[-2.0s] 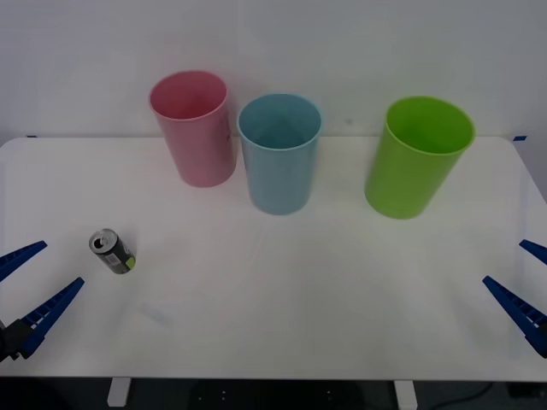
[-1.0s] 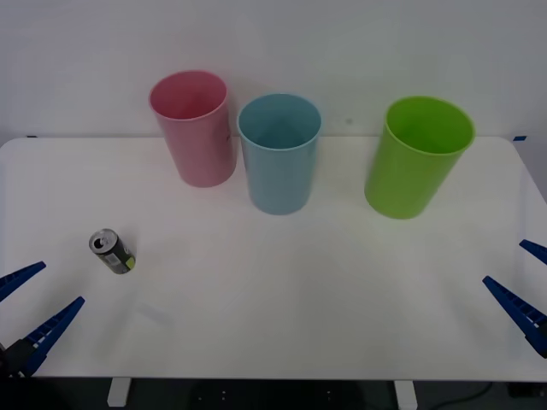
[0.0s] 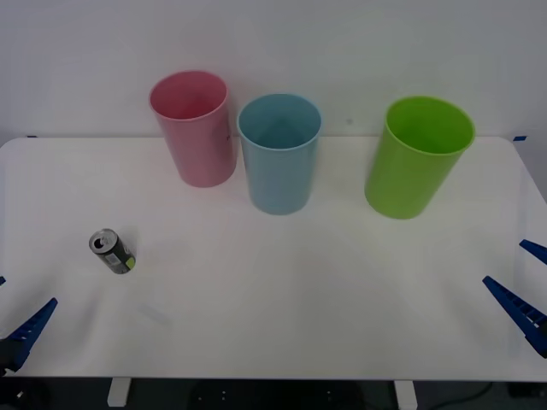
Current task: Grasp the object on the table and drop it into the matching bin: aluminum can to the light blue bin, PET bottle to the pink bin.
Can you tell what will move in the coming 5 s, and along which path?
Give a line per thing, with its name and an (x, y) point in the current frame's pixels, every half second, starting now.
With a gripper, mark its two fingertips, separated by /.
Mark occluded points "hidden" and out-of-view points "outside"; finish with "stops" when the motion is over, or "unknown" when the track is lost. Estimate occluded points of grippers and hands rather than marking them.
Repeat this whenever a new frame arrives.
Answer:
black aluminum can: (112, 251) (112, 251) (112, 251) (112, 251) (112, 251) (112, 251) (112, 251) (114, 252) (117, 253) (116, 242) (115, 228)
robot's left gripper: (49, 300)/outside (75, 291)/(28, 275) (100, 283)/(55, 267) (116, 274)/(73, 259) (134, 262)/(92, 248) (145, 252)/(104, 239) (148, 248)/(107, 234) (136, 246)/(117, 240) (128, 244)/(125, 243) (126, 235)/(123, 234) (127, 218)/(124, 217)

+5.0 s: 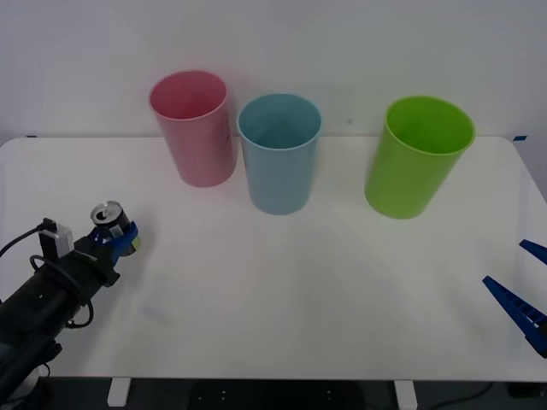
black aluminum can: (115, 228) (113, 209) (113, 185) (124, 146) (139, 109) (181, 86) (218, 73) (245, 61) (264, 59) (271, 61) (274, 61)
robot's left gripper: (127, 218)/(124, 217) (127, 198)/(123, 197) (128, 173)/(125, 172) (131, 133)/(128, 132) (155, 94)/(151, 93) (195, 71)/(191, 70) (231, 60)/(228, 59) (257, 51)/(254, 49) (278, 49)/(274, 48) (283, 52)/(279, 50) (287, 53)/(279, 50)

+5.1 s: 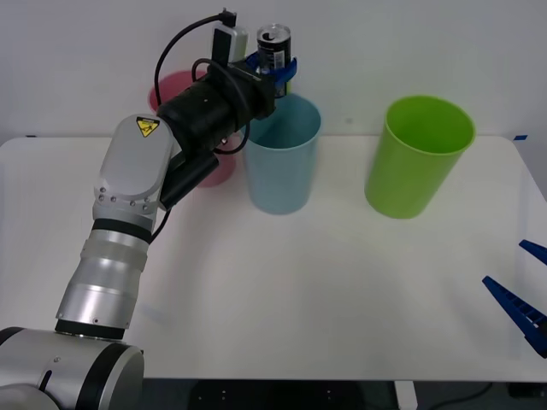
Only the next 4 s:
robot's left gripper: (289, 54)/(277, 49) (307, 62)/(260, 41) (302, 59)/(254, 41) (283, 65)/(238, 48) (242, 83)/(202, 65) (186, 114)/(148, 90) (129, 154)/(88, 125) (70, 201)/(25, 172) (29, 234)/outside

